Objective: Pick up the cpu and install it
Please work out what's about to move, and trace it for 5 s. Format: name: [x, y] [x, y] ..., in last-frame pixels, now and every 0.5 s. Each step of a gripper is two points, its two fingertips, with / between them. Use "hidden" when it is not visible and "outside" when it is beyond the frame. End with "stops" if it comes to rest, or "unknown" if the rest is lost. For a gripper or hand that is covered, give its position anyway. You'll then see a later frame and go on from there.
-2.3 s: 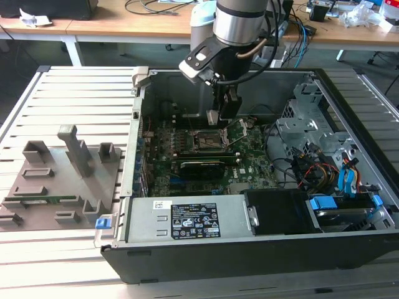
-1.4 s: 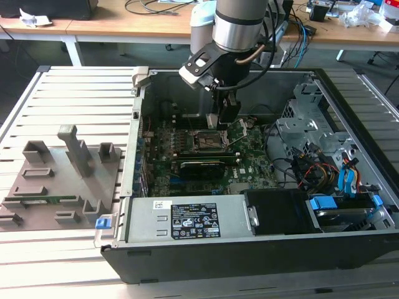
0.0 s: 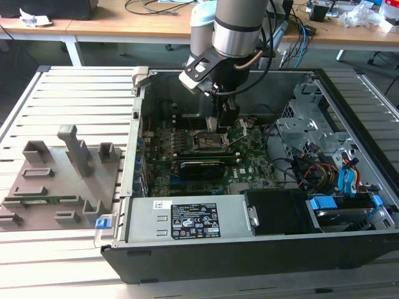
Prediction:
silver CPU chip: [211, 124] [211, 125] [211, 126] [211, 127] [209, 129] [208, 130] [207, 132] [206, 135] stops
gripper: [219, 136]/[216, 122] [219, 137]/[215, 123] [219, 138]/[215, 124] [218, 140]/[215, 125] [218, 141]/[214, 127] [216, 141]/[213, 127] [214, 143]/[211, 129] [212, 146]/[210, 133] [211, 148]/[209, 135] stops

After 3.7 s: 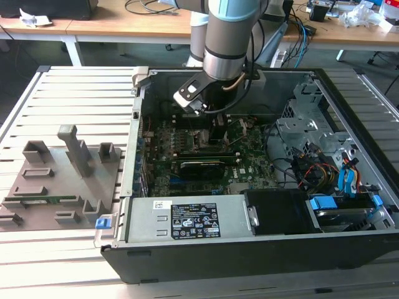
gripper: [211, 147]/[209, 134] [211, 148]/[209, 135] [210, 149]/[208, 136] [209, 150]/[207, 137] [209, 151]/[207, 138] [210, 152]/[207, 137] [210, 146]/[208, 132] [210, 132]/[209, 127] [211, 118]/[211, 118] stops

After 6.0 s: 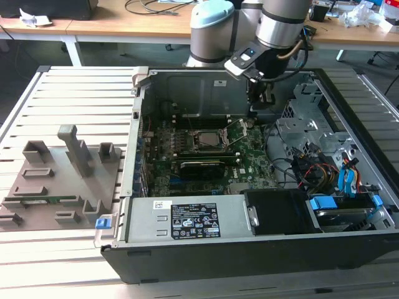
metal CPU socket retention frame: [235, 131] [234, 131] [233, 130] [218, 136] [209, 139] stops
gripper: [250, 121]/[250, 121] [253, 127]/[252, 127] [245, 131]/[245, 130] [230, 131]/[230, 131] [220, 134]/[219, 133] [214, 134]/[214, 134] [213, 137]/[213, 136] stops

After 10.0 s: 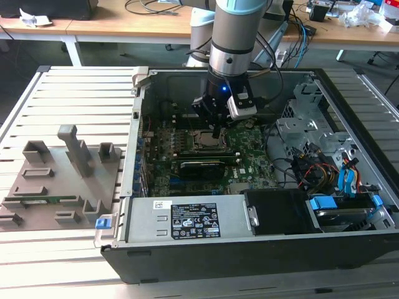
gripper: [216, 140]/[215, 140] [216, 140]/[216, 140] [216, 140]/[216, 140] [216, 140]/[216, 140] [216, 137]/[216, 137] [216, 138]/[216, 138] [216, 136]/[216, 136] [216, 135]/[216, 135] [216, 133]/[216, 133] [212, 132]/[212, 132] [213, 125]/[213, 125]

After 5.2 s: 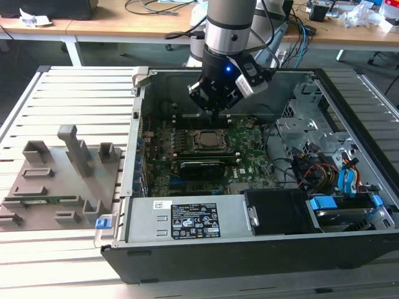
thin metal socket lever: [189, 120] [189, 120] [189, 120] [189, 120] [189, 120] [189, 120] [189, 120] [189, 119] [190, 119] [192, 120] [201, 123]
gripper: [213, 125]/[213, 125] [213, 125]/[213, 125] [210, 125]/[210, 125] [209, 125]/[208, 125] [208, 125]/[208, 125] [192, 123]/[192, 123] [180, 119]/[180, 119] [179, 116]/[179, 116] [183, 116]/[183, 116] [186, 116]/[186, 116] [192, 116]/[192, 116]

